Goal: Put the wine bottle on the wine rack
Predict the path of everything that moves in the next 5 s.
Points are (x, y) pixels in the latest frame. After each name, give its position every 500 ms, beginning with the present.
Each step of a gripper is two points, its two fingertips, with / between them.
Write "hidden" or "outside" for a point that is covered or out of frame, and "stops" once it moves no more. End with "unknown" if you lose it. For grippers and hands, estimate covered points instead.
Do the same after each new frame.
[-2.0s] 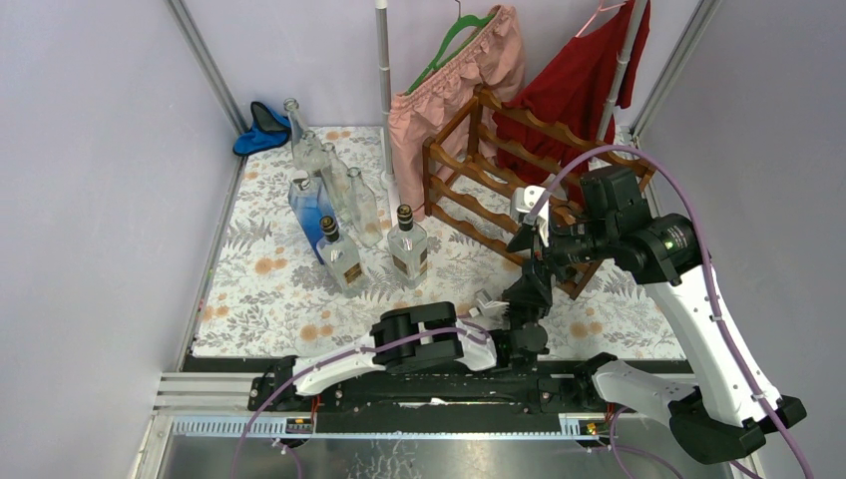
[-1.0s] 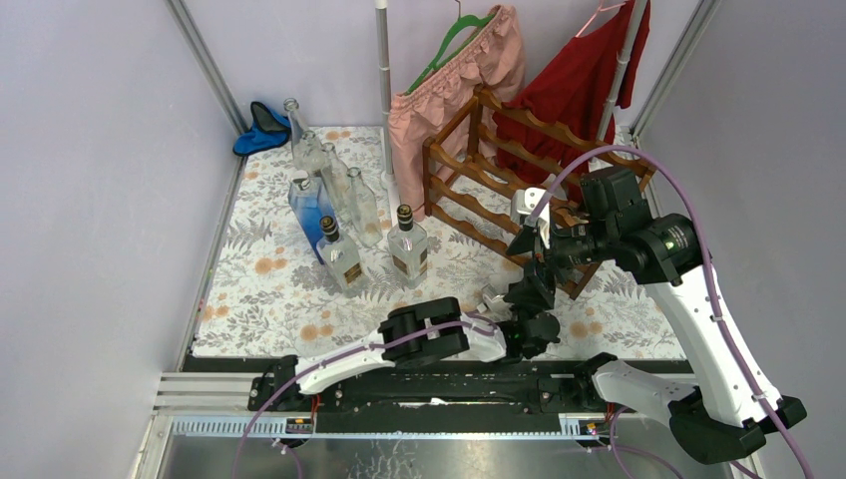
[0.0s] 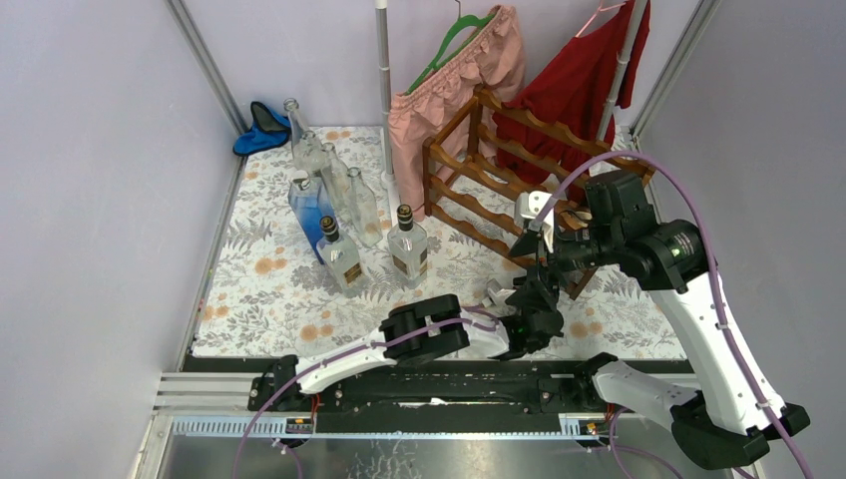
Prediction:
robot's left gripper: (549, 264)/(550, 257) (552, 269)/(551, 256) (548, 272)/(547, 261) (549, 272)/(549, 264) (550, 272)/(550, 264) (550, 272)/(550, 264) (550, 272)/(550, 264) (549, 272)/(549, 264) (548, 273)/(548, 264) (547, 279)/(547, 269) (549, 285)/(549, 275)
robot's right gripper: (505, 300)/(509, 255) (505, 299)/(510, 255) (506, 297)/(515, 255) (521, 302)/(536, 261) (545, 275)/(547, 271) (559, 275)/(560, 272) (563, 275)/(565, 273) (564, 268)/(565, 266) stops

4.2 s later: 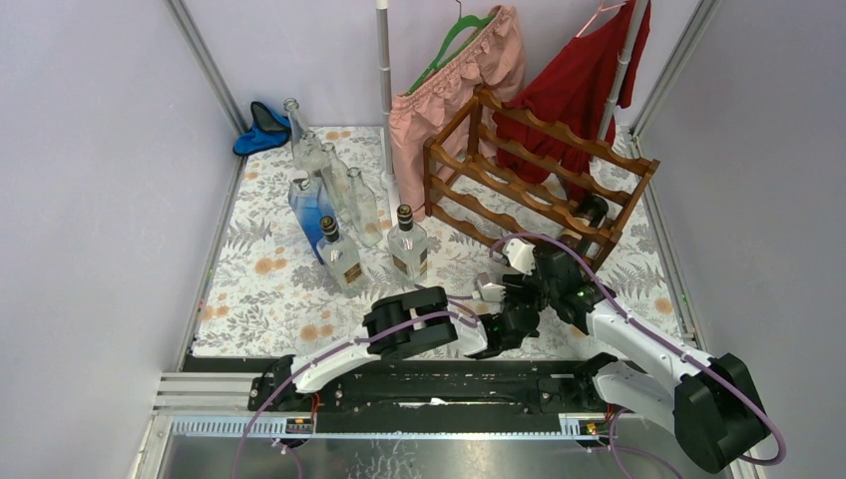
robot's left gripper: (547, 274)/(547, 265) (548, 283)/(548, 272) (549, 287)/(549, 275) (550, 298)/(549, 285) (545, 307)/(544, 294) (524, 324)/(526, 316) (511, 333)/(514, 332) (492, 336)/(496, 338) (480, 334)/(487, 338) (477, 336)/(486, 341) (481, 329)/(504, 351)
robot's right gripper: (562, 264)/(563, 262) (567, 268)/(568, 267) (567, 268)/(568, 267) (568, 268)/(569, 267) (567, 271)/(568, 270) (543, 277)/(547, 270) (529, 301)/(530, 299) (533, 308)/(533, 307) (542, 300)/(543, 299) (548, 297)/(549, 296) (514, 316)/(522, 289)

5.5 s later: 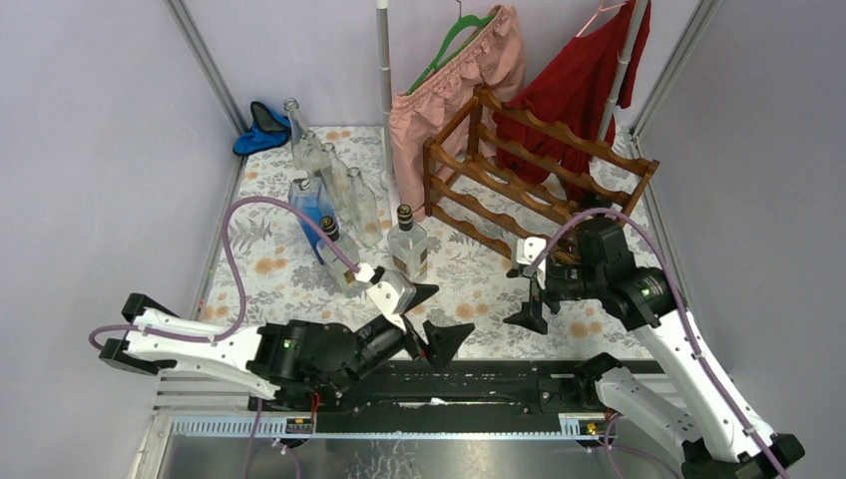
clear bottle with black and gold label: (408, 250) (408, 250) (408, 250) (408, 250) (408, 250) (408, 250) (415, 261) (439, 289) (461, 311) (469, 303) (468, 303)
robot's left gripper: (439, 293)/(474, 328) (402, 283)/(435, 316) (397, 191)/(446, 212) (379, 184)/(423, 201) (396, 199)/(433, 217) (401, 211)/(424, 222) (408, 219)/(421, 225) (447, 277)/(453, 290) (462, 289)/(465, 303) (465, 281)/(470, 294) (458, 280)/(463, 292)
robot's right gripper: (503, 320)/(507, 277) (506, 336)/(508, 294) (511, 334)/(513, 293) (510, 331)/(513, 291) (510, 330)/(513, 291) (510, 330)/(513, 291) (509, 330)/(513, 291) (502, 318)/(502, 279) (481, 325)/(475, 285) (479, 334)/(473, 295) (479, 336)/(472, 299)

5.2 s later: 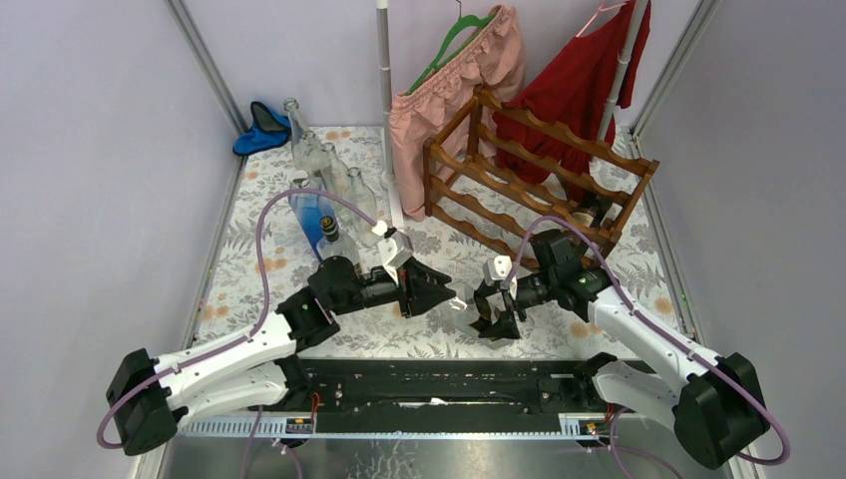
clear bottle with black and gold label: (467, 303) (463, 302) (456, 293) (463, 311) (468, 322) (467, 324) (463, 322) stops
robot's left gripper: (455, 282)/(460, 294) (454, 277)/(459, 288) (437, 263)/(450, 292) (409, 280)/(432, 305) (412, 322)/(430, 349) (430, 338)/(440, 361) (429, 337)/(438, 354) (434, 342)/(438, 349) (435, 346)/(438, 350) stops
robot's right gripper: (478, 336)/(471, 301) (475, 339)/(469, 310) (477, 325)/(473, 296) (498, 331)/(492, 303) (504, 334)/(496, 306) (503, 334)/(491, 306) (497, 329)/(486, 299) (496, 328)/(485, 298) (496, 332)/(485, 302) (487, 331)/(475, 289) (477, 317)/(466, 271)

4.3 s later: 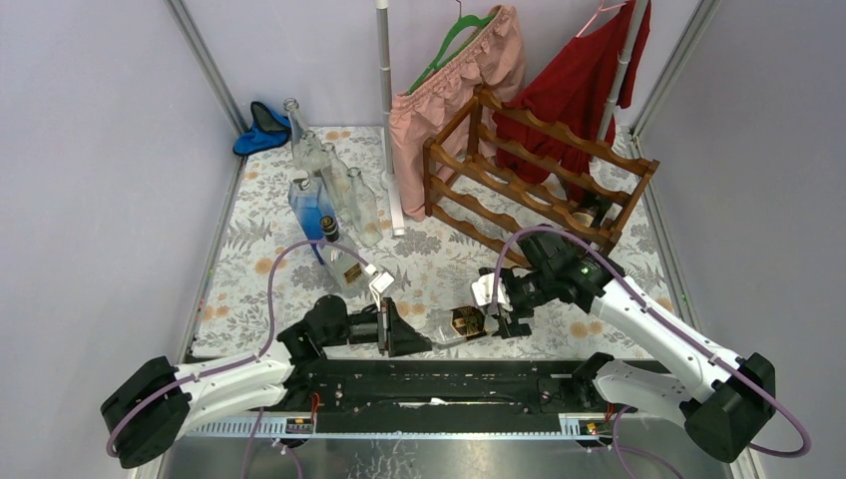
clear bottle with black and gold label: (460, 324) (461, 320) (463, 316) (465, 311) (473, 301) (481, 292) (488, 284) (489, 283) (488, 281) (491, 274) (505, 265)
robot's left gripper: (433, 345)/(435, 349) (427, 354)/(431, 357) (436, 340)/(440, 342) (440, 337)/(446, 339) (456, 324)/(462, 325) (467, 318)/(473, 318) (466, 314)/(473, 313) (469, 311)/(476, 311) (470, 311)/(476, 310) (468, 305)/(474, 304) (486, 299)/(492, 297)
robot's right gripper: (492, 336)/(480, 298) (478, 319)/(466, 274) (475, 293)/(468, 244) (481, 287)/(478, 239) (486, 293)/(483, 243) (486, 294)/(484, 244) stops

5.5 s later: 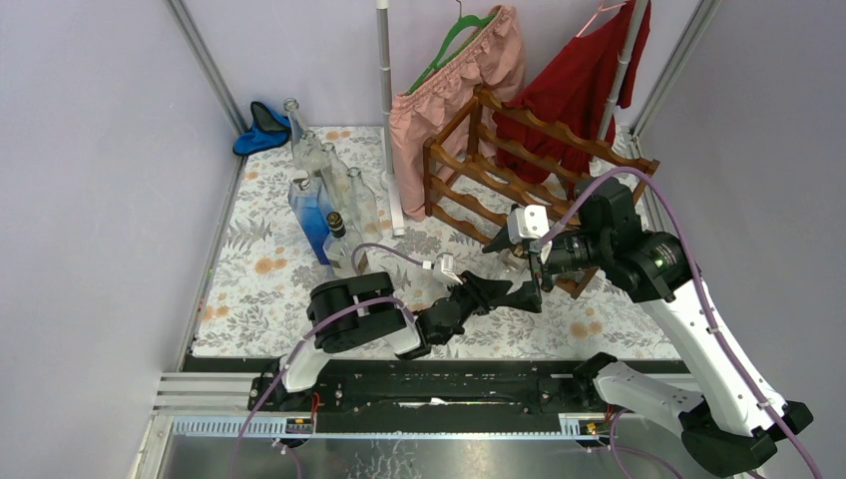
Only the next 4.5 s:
clear bottle with black and gold label: (520, 254) (525, 245) (531, 236) (537, 226) (538, 223) stops
robot's left gripper: (502, 281)/(509, 279) (512, 267)/(518, 264) (520, 258)/(526, 255) (527, 253)/(532, 249) (528, 249)/(532, 245) stops
robot's right gripper: (488, 302)/(483, 251) (488, 303)/(482, 252) (488, 303)/(482, 253) (488, 303)/(482, 253) (487, 303)/(482, 253) (487, 304)/(482, 255) (490, 280)/(497, 242) (509, 252)/(511, 250) (518, 243)/(518, 242) (521, 242)/(522, 241)

